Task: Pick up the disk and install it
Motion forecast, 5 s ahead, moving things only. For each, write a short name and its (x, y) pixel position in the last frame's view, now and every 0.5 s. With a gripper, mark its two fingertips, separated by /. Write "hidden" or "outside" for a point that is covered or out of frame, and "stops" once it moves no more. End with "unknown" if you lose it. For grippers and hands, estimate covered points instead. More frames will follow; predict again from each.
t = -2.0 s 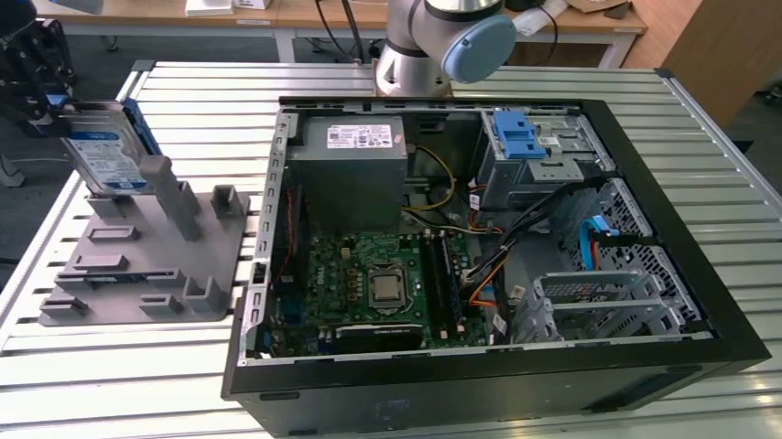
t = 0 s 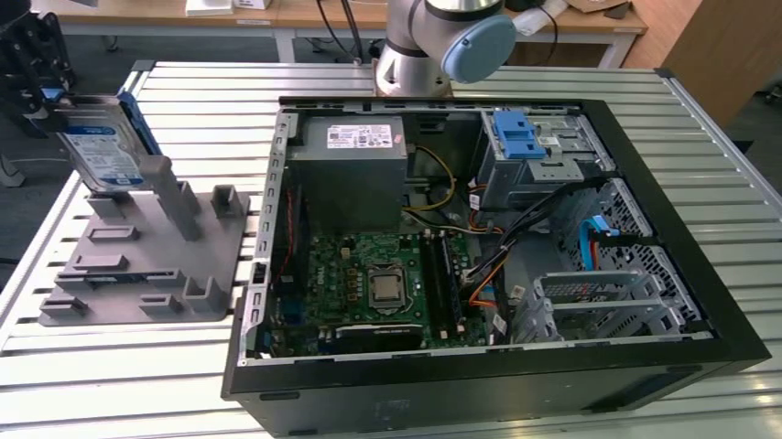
hard disk in blue caddy: (106, 143) (106, 140) (105, 138) (104, 136) (103, 134) (102, 132) (101, 129) (99, 126) (98, 123) stops
gripper: (70, 118)/(60, 133) (69, 116)/(58, 131) (67, 114)/(57, 129) (66, 111)/(55, 126) (64, 109)/(53, 124) (62, 106)/(51, 121) (60, 103)/(48, 118) (57, 99)/(45, 114) (54, 95)/(42, 110) stops

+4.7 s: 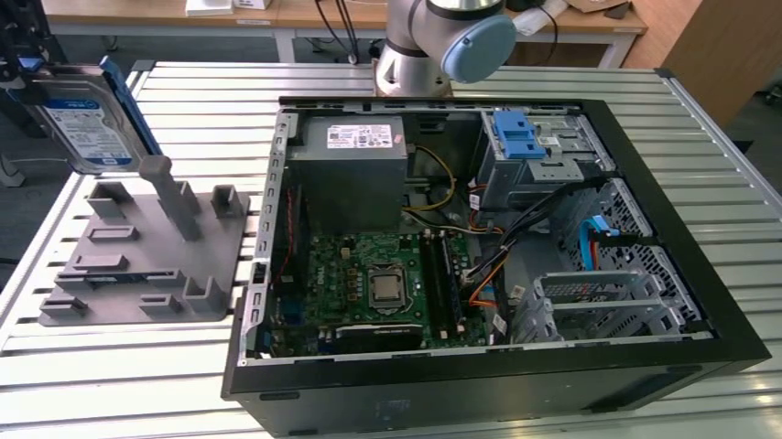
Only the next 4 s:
hard disk in blue caddy: (96, 118) (96, 118) (95, 116) (94, 114) (93, 112) (93, 109) stops
gripper: (52, 91)/(40, 106) (51, 90)/(39, 105) (50, 88)/(38, 103) (48, 86)/(36, 101) (46, 83)/(34, 98) (44, 81)/(32, 96) (43, 79)/(30, 94) stops

